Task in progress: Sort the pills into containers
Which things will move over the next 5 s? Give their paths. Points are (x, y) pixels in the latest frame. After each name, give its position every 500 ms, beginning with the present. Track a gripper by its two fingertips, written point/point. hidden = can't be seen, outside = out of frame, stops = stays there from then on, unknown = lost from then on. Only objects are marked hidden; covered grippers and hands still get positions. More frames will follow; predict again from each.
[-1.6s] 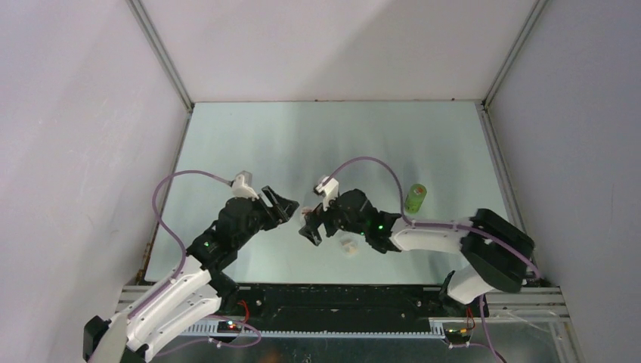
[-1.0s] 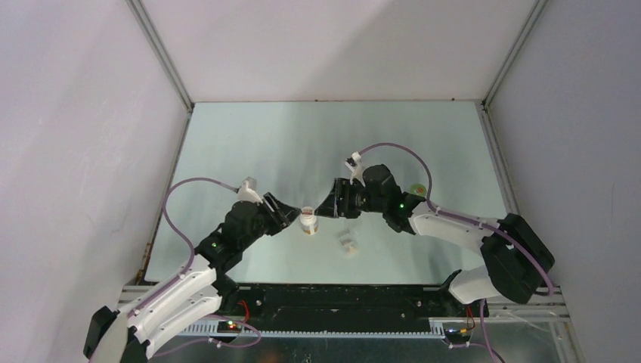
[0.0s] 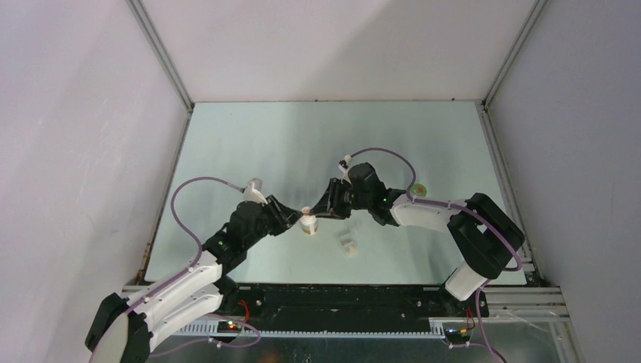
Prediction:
white pill bottle: (309, 221) (308, 219) (307, 218) (306, 216) (306, 215) (306, 214) (306, 211) stops
robot's left gripper: (296, 215)/(300, 213) (297, 215)/(301, 213) (300, 212)/(301, 212) (300, 210)/(300, 210) (298, 209)/(299, 208) (297, 211)/(300, 209) (299, 208)/(302, 206) (300, 203)/(300, 203) (297, 203)/(304, 200) (277, 195)/(298, 189) (284, 211)/(303, 206)
robot's right gripper: (311, 212)/(316, 214) (312, 212)/(314, 213) (311, 209)/(311, 209) (310, 207)/(310, 207) (306, 205)/(310, 207) (306, 210)/(313, 212) (306, 207)/(311, 209) (307, 204)/(310, 206) (307, 201)/(312, 203) (329, 189)/(344, 192) (356, 241)/(377, 236)

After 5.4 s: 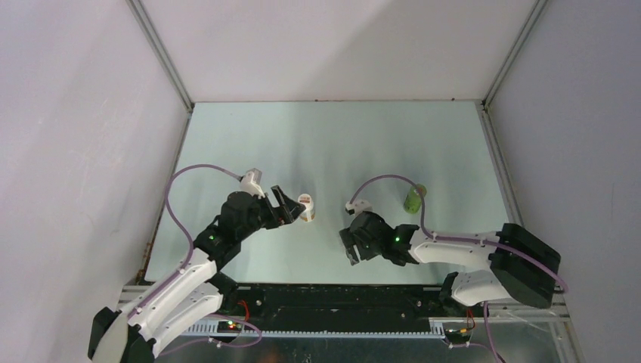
clear plastic pill box: (348, 244) hidden hidden hidden (323, 247) (320, 249) (328, 241) (337, 230) (339, 224) (339, 222) hidden
robot's left gripper: (284, 211)/(303, 206) (284, 211)/(303, 206) (284, 211)/(303, 206) (293, 218)/(308, 211) (304, 228)/(319, 219) (319, 229)/(331, 224) (327, 227)/(335, 225) (328, 224)/(334, 222) (332, 218)/(333, 218) (328, 221)/(335, 216) (303, 214)/(317, 207)
robot's right gripper: (348, 254)/(368, 244) (340, 252)/(359, 242) (344, 247)/(354, 242) (337, 248)/(345, 238) (327, 263)/(331, 250) (327, 264)/(331, 251) (330, 253)/(335, 240) (335, 237)/(343, 227) (335, 234)/(343, 225) (336, 231)/(345, 223) (350, 225)/(360, 220)

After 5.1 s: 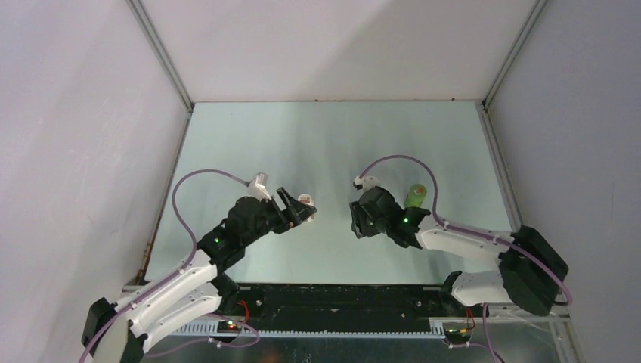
robot's left gripper: (299, 215)/(314, 208) (294, 216)/(310, 208) (294, 216)/(309, 208) (301, 218)/(315, 212) (322, 228)/(332, 225) (346, 218)/(354, 216) (349, 220)/(354, 219) (351, 221)/(352, 221) (352, 217)/(353, 217) (336, 202)/(354, 201) (275, 193)/(300, 190)
robot's right gripper: (353, 227)/(364, 223) (352, 228)/(368, 224) (348, 220)/(368, 218) (357, 221)/(370, 222) (358, 225)/(366, 226) (359, 223)/(363, 224) (358, 223)/(362, 224) (358, 223)/(362, 223) (359, 221)/(363, 222) (364, 204)/(372, 206) (407, 184)/(425, 187)

